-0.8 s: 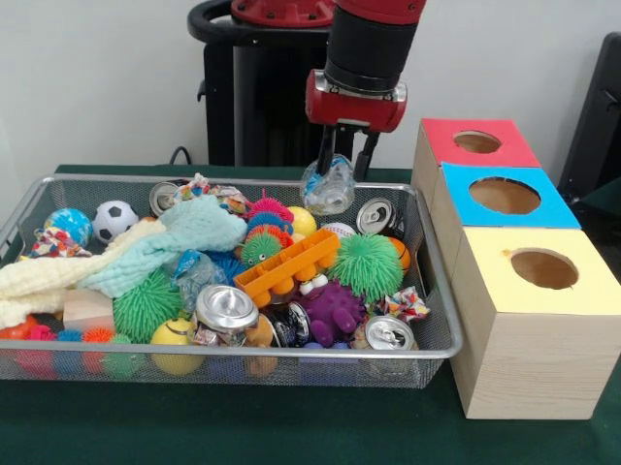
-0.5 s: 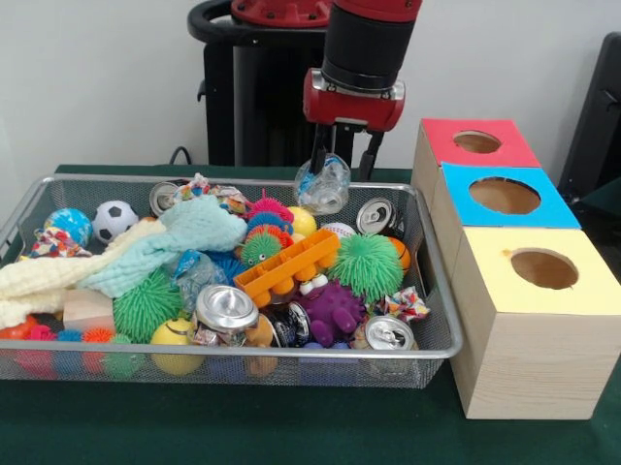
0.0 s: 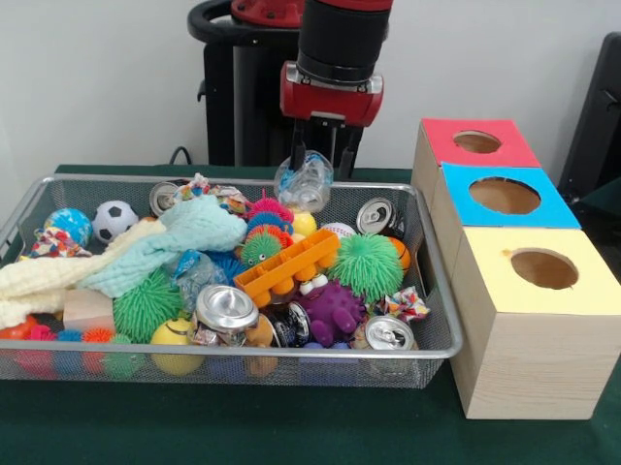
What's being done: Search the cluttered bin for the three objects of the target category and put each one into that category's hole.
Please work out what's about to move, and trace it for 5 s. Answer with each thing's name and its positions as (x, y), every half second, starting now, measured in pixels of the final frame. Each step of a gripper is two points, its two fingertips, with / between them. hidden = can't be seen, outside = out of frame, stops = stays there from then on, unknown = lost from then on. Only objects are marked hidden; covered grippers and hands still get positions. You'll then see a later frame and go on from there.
crushed clear plastic bottle with blue label: (304, 182) (302, 180) (305, 180) (306, 176) (316, 179) (363, 203) (446, 175) (501, 121) (527, 122) (547, 152) (553, 167)
gripper: (332, 175)/(296, 171) (329, 173)/(293, 168) (332, 173)/(297, 169) (333, 170)/(297, 166) (344, 168)/(305, 164) (385, 195)/(344, 192) (464, 183)/(423, 179) (530, 119)/(488, 113) (557, 117)/(513, 109) (578, 144)/(532, 137) (591, 164)/(545, 157)

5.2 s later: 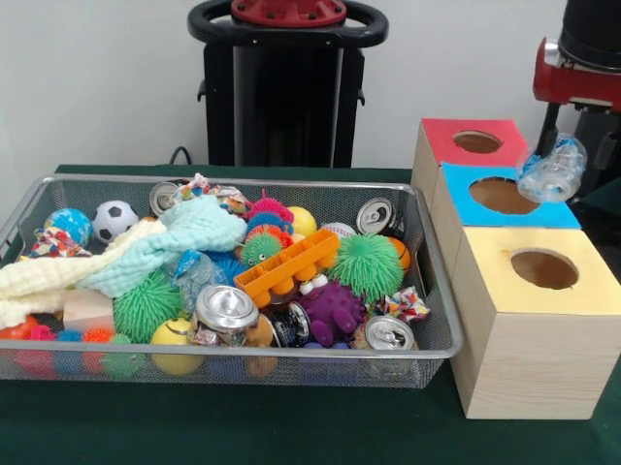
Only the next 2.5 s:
crushed clear plastic bottle with blue label: (553, 169) (527, 150) (517, 149) (511, 184) stops
gripper: (582, 165)/(540, 158) (556, 150)/(517, 143) (545, 139)/(507, 132) (540, 176)/(501, 169) (534, 191)/(495, 184) (525, 198)/(485, 191)

